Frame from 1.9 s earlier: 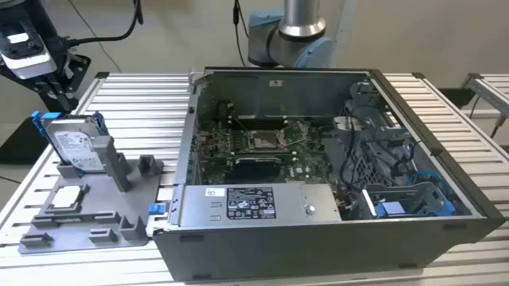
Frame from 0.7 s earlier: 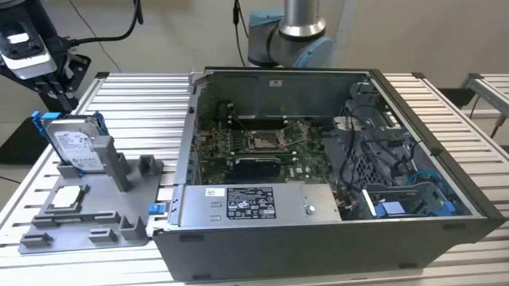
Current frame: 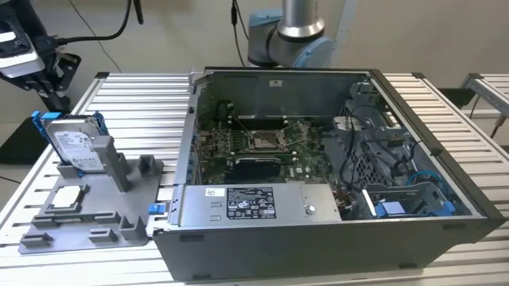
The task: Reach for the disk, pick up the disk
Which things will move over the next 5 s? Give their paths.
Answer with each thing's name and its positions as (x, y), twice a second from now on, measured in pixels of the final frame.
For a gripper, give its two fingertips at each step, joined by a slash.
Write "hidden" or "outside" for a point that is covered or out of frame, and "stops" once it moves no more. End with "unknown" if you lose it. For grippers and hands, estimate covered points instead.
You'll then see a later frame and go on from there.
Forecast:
gripper: (67, 105)/(67, 105) (54, 105)/(54, 105) (49, 103)/(49, 103) (49, 103)/(49, 103) (48, 106)/(48, 106) stops

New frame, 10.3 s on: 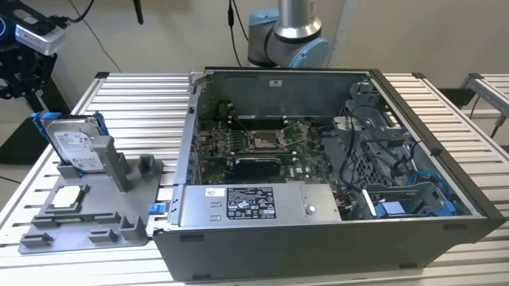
gripper: (40, 110)/(40, 110) (39, 110)/(39, 110) (39, 110)/(39, 110) (39, 110)/(39, 110) (39, 111)/(39, 111) (41, 112)/(41, 112) (46, 113)/(46, 113) (47, 113)/(47, 113) (47, 113)/(47, 113) (48, 112)/(48, 112) (51, 113)/(51, 113)

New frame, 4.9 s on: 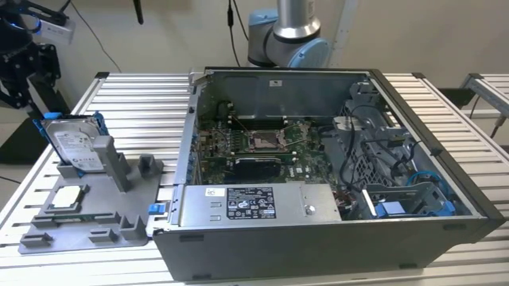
gripper: (50, 113)/(50, 113) (53, 114)/(53, 114) (66, 95)/(33, 124) (67, 98)/(35, 127) (68, 102)/(38, 131) (69, 105)/(41, 135) (70, 109)/(46, 139) (70, 112)/(49, 142) (71, 116)/(53, 146) (73, 119)/(55, 149) (74, 121)/(57, 151)

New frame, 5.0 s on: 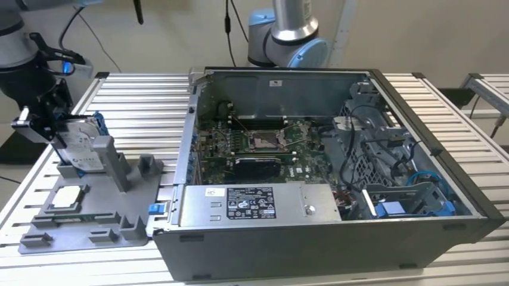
gripper: (74, 121)/(57, 151) (75, 121)/(58, 151) (70, 140)/(70, 140) stops

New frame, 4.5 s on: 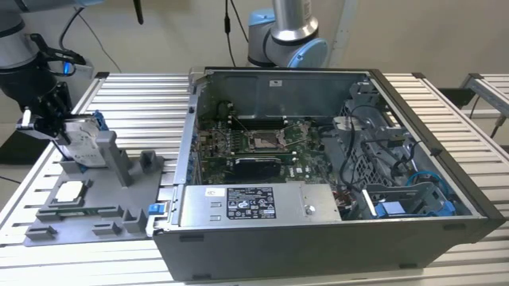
hard disk in blue caddy: (80, 141) (79, 139) (78, 137) (77, 135) (76, 132) (75, 130) (74, 128) (73, 125) (72, 123) (71, 119) (70, 116)
gripper: (70, 139)/(70, 139) (69, 138)/(69, 138) (68, 136)/(68, 136) (67, 134)/(67, 134) (65, 132)/(65, 132) (64, 129)/(64, 129) (62, 126)/(62, 126) (60, 124)/(60, 124) (58, 120)/(58, 120) (56, 117)/(56, 117) (54, 114)/(54, 114)

